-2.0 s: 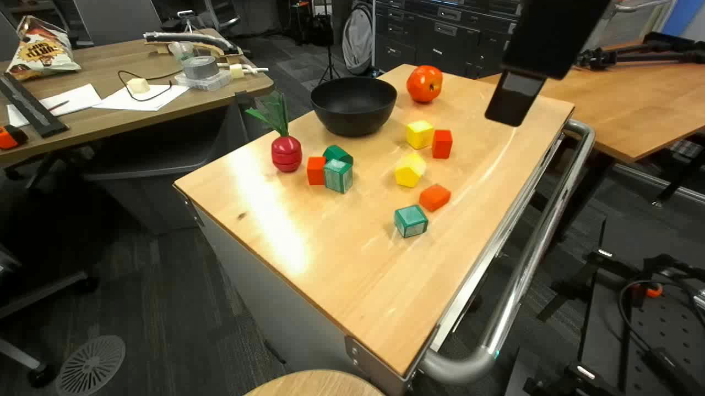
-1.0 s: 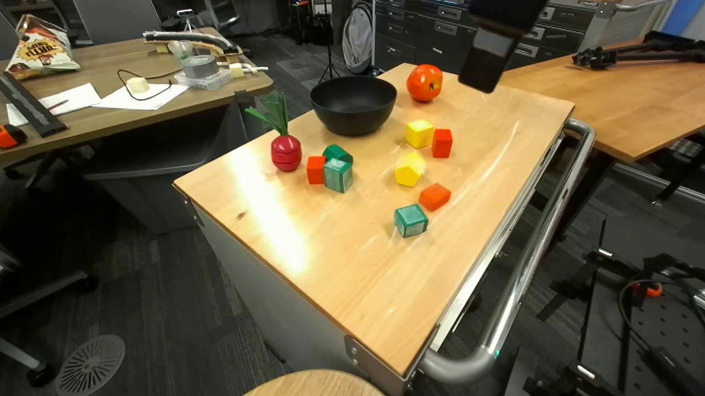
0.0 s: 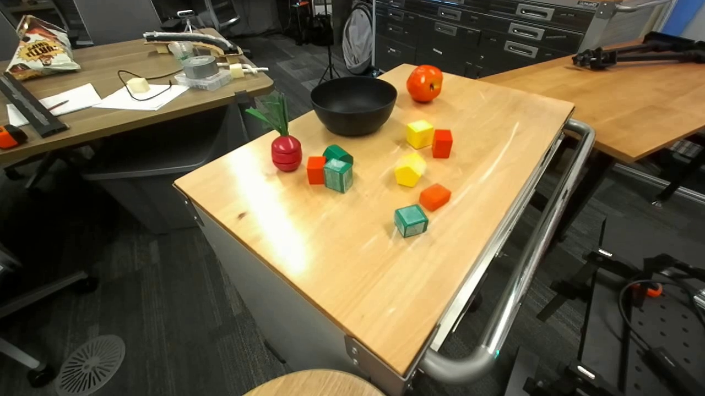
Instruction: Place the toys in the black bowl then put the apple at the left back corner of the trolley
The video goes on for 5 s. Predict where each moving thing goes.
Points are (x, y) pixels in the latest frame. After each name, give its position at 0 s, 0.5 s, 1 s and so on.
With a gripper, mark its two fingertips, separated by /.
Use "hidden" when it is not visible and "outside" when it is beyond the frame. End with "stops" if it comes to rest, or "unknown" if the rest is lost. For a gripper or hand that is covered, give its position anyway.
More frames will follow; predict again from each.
red toy radish with green leaves: (283, 142) (283, 142) (283, 142) (283, 142) (283, 142) (283, 142) (284, 142) (284, 128) (297, 36) (335, 28) (344, 52)
gripper: outside outside outside/(299, 0) (340, 23)/(275, 49) (338, 53)/(285, 84) (313, 90)/(269, 118) (294, 116)/(271, 127) (281, 112)/(279, 113) outside (340, 4)/(337, 4) (341, 64)/(339, 64)

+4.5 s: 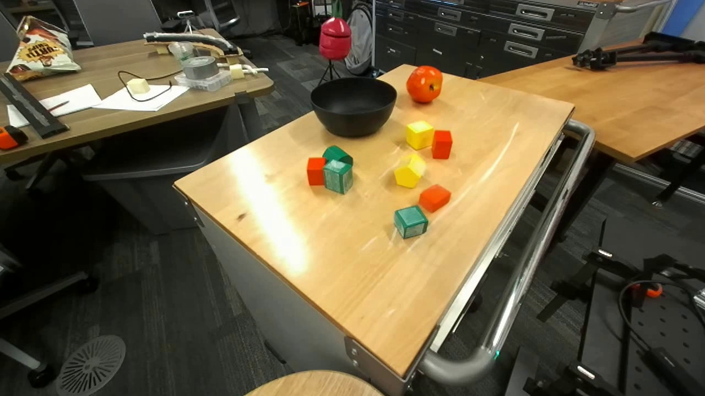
red toy radish with green leaves: (335, 26) (344, 50) (352, 74) (360, 92) stops
teal taped cube: (338, 176) (338, 176) (338, 176) (338, 176) (338, 176) (338, 176) (338, 176) (338, 176) (343, 178) (355, 183) (365, 187)
red cube: (317, 171) (317, 171) (317, 171) (317, 171) (317, 171) (317, 171) (317, 171) (317, 171) (322, 173) (334, 179) (344, 184)
gripper: outside (341, 63)/(338, 63) (341, 71)/(326, 72) (324, 31)/(271, 37) (309, 45)/(242, 54) (342, 102)/(295, 125) (353, 135)/(308, 157) (354, 146)/(308, 164) (347, 156)/(301, 173) (358, 158)/(320, 176) (385, 153)/(340, 179)

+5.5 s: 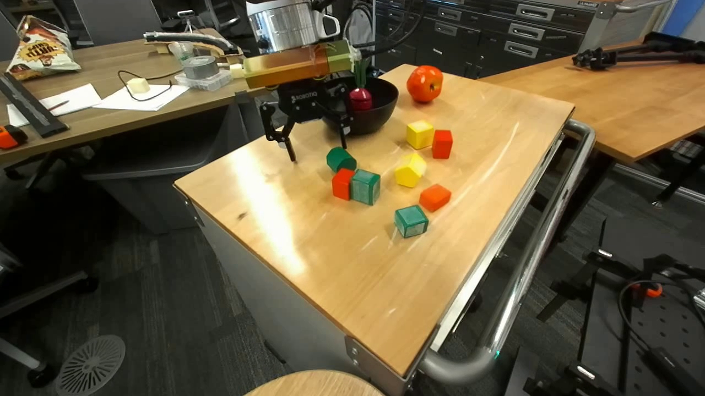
green cylinder block: (342, 161) (342, 161) (342, 161) (342, 161) (347, 159) (355, 157) (346, 139) (332, 117) (298, 89) (290, 54) (298, 39)
gripper: (344, 149)/(297, 161) (342, 150)/(296, 161) (338, 142)/(296, 156) (345, 142)/(303, 158) (379, 145)/(336, 170) (373, 158)/(343, 177) (377, 160)/(358, 172) (360, 140)/(337, 147) (312, 105)/(285, 104) (305, 76)/(284, 70) (309, 48)/(294, 37)

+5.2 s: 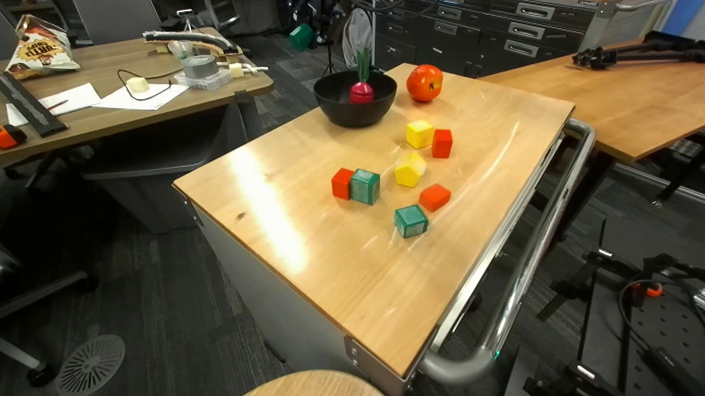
green cylinder block: (302, 37) (341, 28) (409, 17) (373, 66) (355, 81) (342, 103) stops
gripper: (313, 52)/(300, 40) (351, 42)/(340, 29) (421, 22)/(408, 13) (393, 69)/(380, 61) (368, 73)/(355, 62) (365, 59)/(332, 49) (374, 16)/(329, 17) outside/(305, 1) outside outside (358, 56)/(292, 68)

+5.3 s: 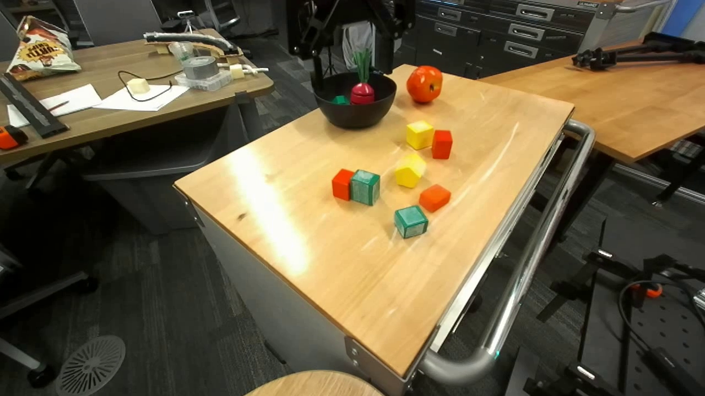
teal taped cube: (365, 187) (365, 187) (365, 187) (363, 190) (362, 188) (368, 185) (373, 181) (373, 181) (373, 181) (370, 184) (359, 166)
gripper: (383, 73)/(321, 90) (384, 90)/(328, 114) (389, 145)/(357, 186) (378, 181)/(367, 200) (376, 192)/(373, 198) (379, 176)/(365, 204) (378, 164)/(363, 205) (384, 165)/(365, 205) (380, 167)/(350, 203) (372, 180)/(351, 201) (360, 169)/(339, 182)

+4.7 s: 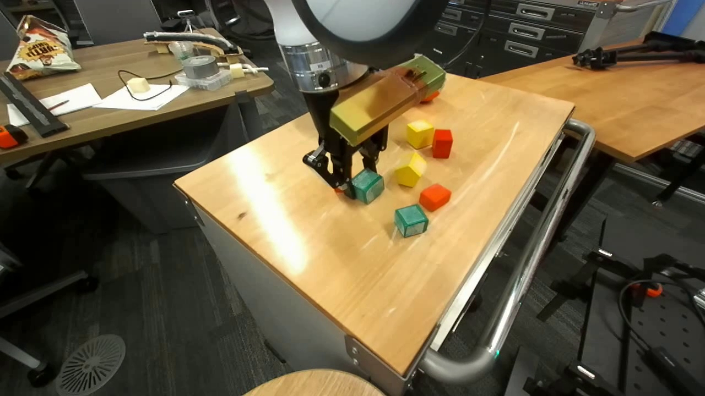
teal taped cube: (368, 186) (359, 136) (371, 45) (340, 29) (336, 29) hidden (367, 105) stops
gripper: (371, 180)/(351, 196) (364, 134)/(341, 142) (379, 44)/(351, 42) (348, 27)/(323, 25) (354, 31)/(331, 32) (384, 58)/(351, 64) (368, 48)/(318, 58) (369, 30)/(310, 44) (346, 45)/(288, 64) (340, 100)/(287, 121) (346, 114)/(296, 140)

